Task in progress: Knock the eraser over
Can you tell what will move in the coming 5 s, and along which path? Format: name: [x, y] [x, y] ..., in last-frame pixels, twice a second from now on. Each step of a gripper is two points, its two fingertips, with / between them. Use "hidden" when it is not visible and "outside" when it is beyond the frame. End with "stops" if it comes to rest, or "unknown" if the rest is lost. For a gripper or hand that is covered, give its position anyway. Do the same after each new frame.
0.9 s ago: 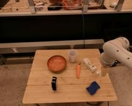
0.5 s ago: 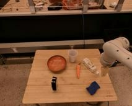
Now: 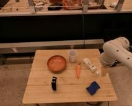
robot's right gripper: [101, 77]/[97, 62] [101, 77]/[97, 62] [98, 78]/[94, 63] [93, 80]/[87, 65] [86, 82]/[79, 68] [79, 84]/[71, 71] [74, 85]/[66, 73] [73, 86]/[64, 74] [72, 87]/[62, 75] [71, 87]/[61, 76] [70, 87]/[60, 76]

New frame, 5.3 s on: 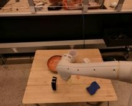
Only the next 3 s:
black eraser: [54, 84] [54, 84] [54, 84] [54, 84] [53, 84] [51, 84] [49, 85]
robot's right gripper: [69, 87]/[59, 76] [68, 87]/[58, 77] [66, 87]/[56, 77] [63, 86]/[56, 79] [56, 83]/[55, 82] [53, 83]/[52, 82] [52, 83]/[51, 83]

